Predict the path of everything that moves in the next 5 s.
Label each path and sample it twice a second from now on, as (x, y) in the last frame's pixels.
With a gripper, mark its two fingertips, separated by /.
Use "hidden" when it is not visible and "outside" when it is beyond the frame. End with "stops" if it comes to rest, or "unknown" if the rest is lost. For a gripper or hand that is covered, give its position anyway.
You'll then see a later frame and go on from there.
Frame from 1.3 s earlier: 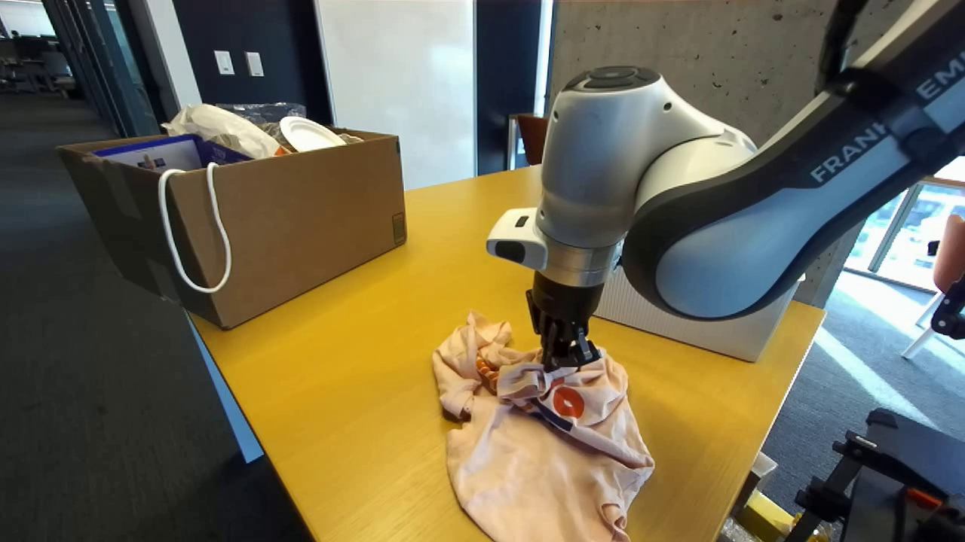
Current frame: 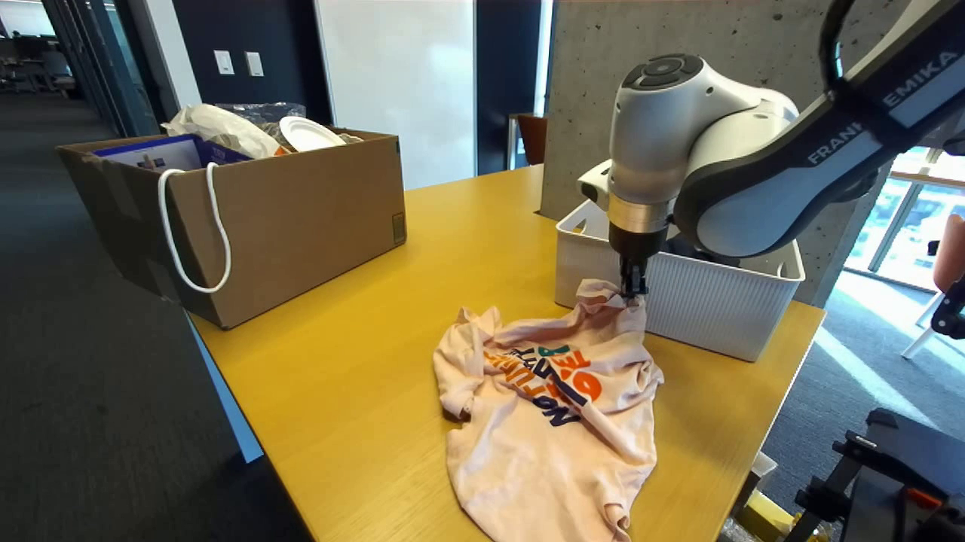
gripper: (627, 292)/(627, 294) (626, 300)/(625, 306) (622, 302)/(615, 335) (639, 334)/(631, 386) (645, 340)/(639, 393) (693, 366)/(683, 423) (749, 326)/(737, 376) (724, 329)/(709, 374) (707, 332)/(692, 374) (668, 334)/(651, 374) (657, 341)/(642, 381)

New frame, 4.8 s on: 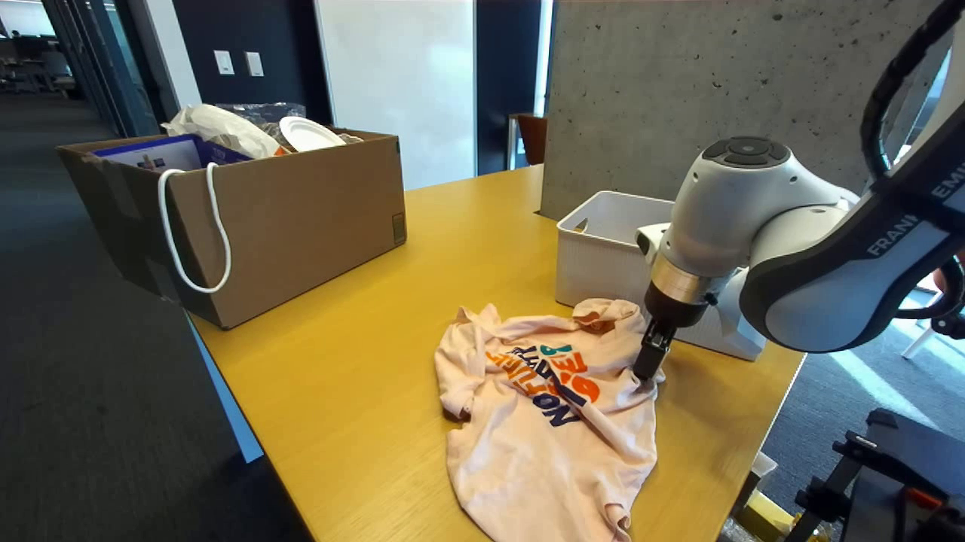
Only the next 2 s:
gripper: (656, 336)/(640, 375) (674, 354)/(659, 396) (721, 346)/(701, 393) (743, 336)/(723, 387) (743, 316)/(745, 372)

